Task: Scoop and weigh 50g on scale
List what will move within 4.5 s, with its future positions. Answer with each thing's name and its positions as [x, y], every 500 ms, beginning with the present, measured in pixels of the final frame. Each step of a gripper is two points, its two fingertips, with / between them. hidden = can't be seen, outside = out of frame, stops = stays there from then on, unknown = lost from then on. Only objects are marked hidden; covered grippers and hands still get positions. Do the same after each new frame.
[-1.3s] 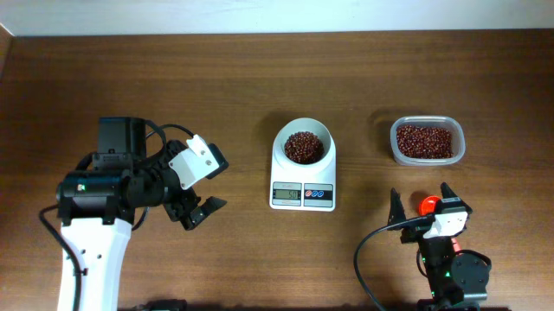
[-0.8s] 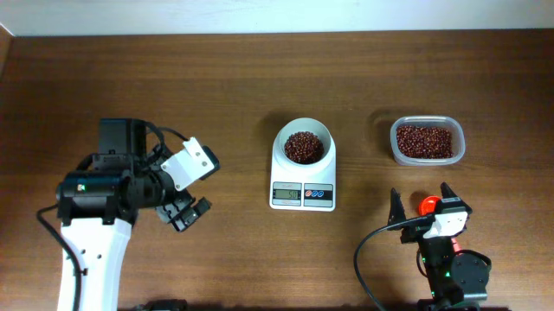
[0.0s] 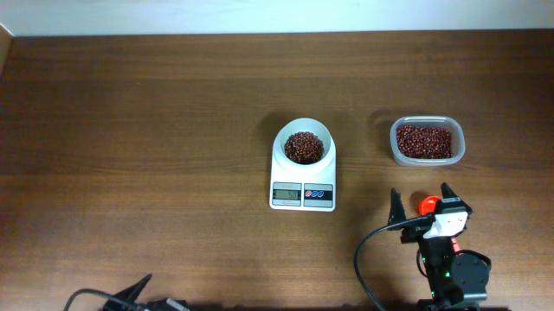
robot's left gripper: [159, 272]/[211, 303] [154, 288]/outside [153, 304]/outside [141, 303]/outside [152, 186]/[206, 200] [156, 184]/[205, 191] [161, 187]/[207, 193] stops

